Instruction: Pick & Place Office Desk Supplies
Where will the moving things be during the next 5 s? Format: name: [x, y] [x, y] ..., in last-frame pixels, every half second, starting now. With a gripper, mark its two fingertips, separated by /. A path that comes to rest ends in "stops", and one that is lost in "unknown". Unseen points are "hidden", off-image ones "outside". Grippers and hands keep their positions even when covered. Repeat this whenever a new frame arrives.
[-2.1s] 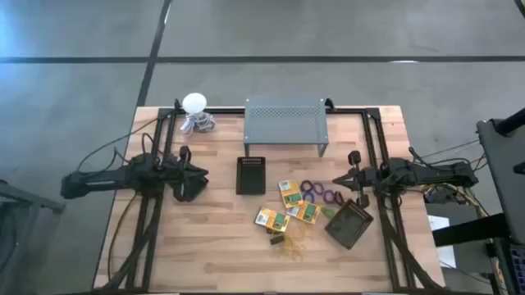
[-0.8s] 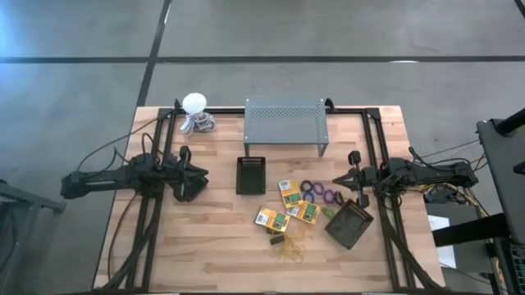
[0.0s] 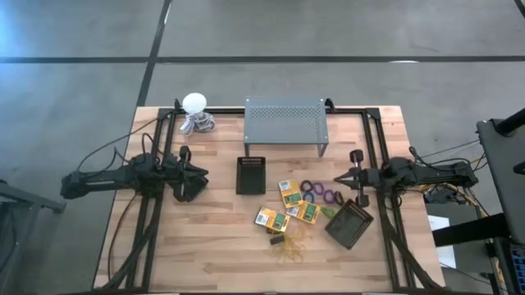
black plastic basket: [349, 224] [349, 224] [349, 224] [349, 224] [349, 222] [343, 228] [333, 239] [305, 155] [308, 117] [308, 115] [309, 113]
robot's right gripper: [334, 180]/[334, 180] [333, 176]/[333, 176] [323, 199]/[323, 199] [333, 238]/[337, 231] [340, 240]/[344, 232] [342, 239]/[342, 239] [336, 259]/[336, 259] [312, 171]/[312, 171] [310, 137]/[310, 136] [309, 134]/[309, 134] [310, 132]/[310, 132]

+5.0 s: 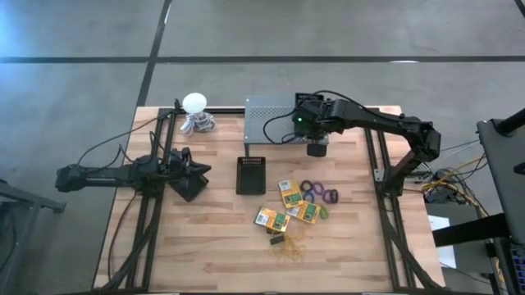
black plastic basket: [251, 175] [251, 175] [251, 175] [251, 175] [251, 175] [251, 175] [251, 175] [251, 176] [253, 182] [255, 188] [258, 184]
robot's left gripper: [211, 167]/[211, 168] [211, 168]/[211, 168] [211, 168]/[211, 168] [211, 168]/[211, 168] [211, 170]/[211, 170] [210, 187]/[210, 187] [242, 201]/[242, 202] [255, 195]/[254, 203] [248, 189]/[248, 196] [249, 192]/[249, 193] [259, 208]/[259, 209]
robot's right gripper: [310, 132]/[310, 132] [313, 134]/[313, 133] [313, 135]/[313, 131] [311, 137]/[312, 130] [301, 134]/[303, 125] [281, 209]/[280, 202] [287, 230]/[286, 225] [296, 235]/[296, 232] stops

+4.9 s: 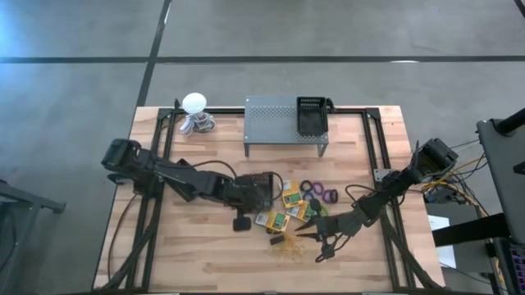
black plastic basket: [257, 193] [265, 149] [273, 116] [278, 118] stops
robot's left gripper: [256, 207]/[256, 208] [272, 169]/[272, 169] [271, 129]/[271, 129] [277, 134]/[277, 134] [279, 130]/[279, 132] [279, 129]/[279, 134] [281, 127]/[282, 138] [256, 198]/[255, 208] [209, 191]/[214, 198] [196, 188]/[205, 195] [199, 192]/[202, 194]

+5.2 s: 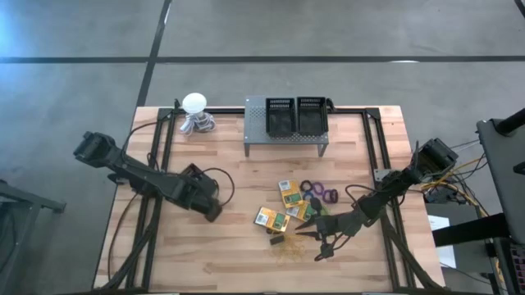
black plastic basket: [195, 184] [240, 208] [242, 139] [251, 115] stops
robot's left gripper: [209, 200]/[210, 200] [239, 222]/[239, 223] [238, 153]/[238, 154] [247, 128]/[247, 129] [247, 128]/[247, 129] [251, 128]/[251, 129] [254, 126]/[254, 132] [255, 139]/[257, 147] [263, 214]/[262, 223] [259, 219]/[260, 226] [258, 216]/[260, 224]
robot's right gripper: [296, 233]/[295, 230] [296, 233]/[295, 230] [296, 233]/[295, 231] [296, 234]/[295, 231] [296, 234]/[295, 231] [296, 234]/[295, 231] [296, 234]/[295, 231] [296, 234]/[295, 231] [294, 227]/[294, 224] [293, 222]/[293, 216] [293, 213]/[292, 206]

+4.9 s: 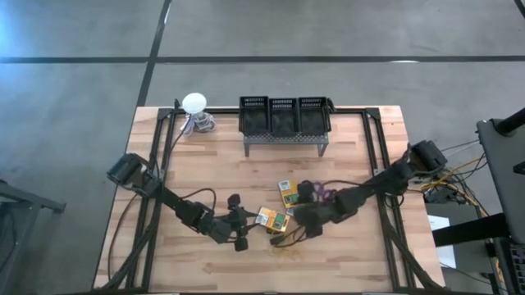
yellow crayon box: [290, 193] [290, 191] [286, 188] [300, 178] [314, 148] [322, 156] [308, 191] [296, 198] [295, 197] [299, 197] [300, 197]
robot's left gripper: [259, 216]/[260, 223] [258, 216]/[259, 224] [258, 216]/[260, 224] [258, 216]/[260, 224] [258, 216]/[259, 224] [269, 202]/[271, 210] [291, 191]/[292, 204] [288, 185]/[290, 200] [288, 192]/[288, 195] [288, 195]/[288, 197] [292, 198]/[293, 200]
robot's right gripper: [294, 213]/[292, 205] [291, 204]/[290, 199] [287, 196]/[287, 196] [294, 175]/[294, 175] [315, 133]/[315, 133] [314, 149]/[314, 149] [313, 183]/[313, 183] [299, 193]/[299, 193] [297, 194]/[297, 194] [314, 185]/[315, 178] [309, 204]/[310, 192]

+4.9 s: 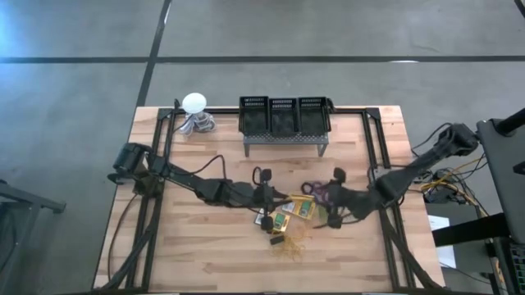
yellow crayon box: [301, 198] [294, 193] [293, 193] [295, 194] [300, 180] [309, 143] [315, 113] [311, 113] [310, 114] stops
robot's left gripper: [292, 198]/[292, 201] [289, 195]/[289, 198] [288, 196]/[288, 198] [288, 196]/[288, 199] [282, 192]/[281, 206] [271, 205]/[272, 217] [268, 202]/[270, 213] stops
robot's right gripper: [311, 201]/[313, 190] [312, 204]/[312, 192] [297, 204]/[297, 194] [292, 201]/[292, 199] [303, 199]/[303, 198] [314, 157]/[314, 156] [318, 108]/[319, 108] [311, 113]/[311, 113] [309, 117]/[309, 116] [308, 118]/[309, 117] [311, 115]/[314, 112]

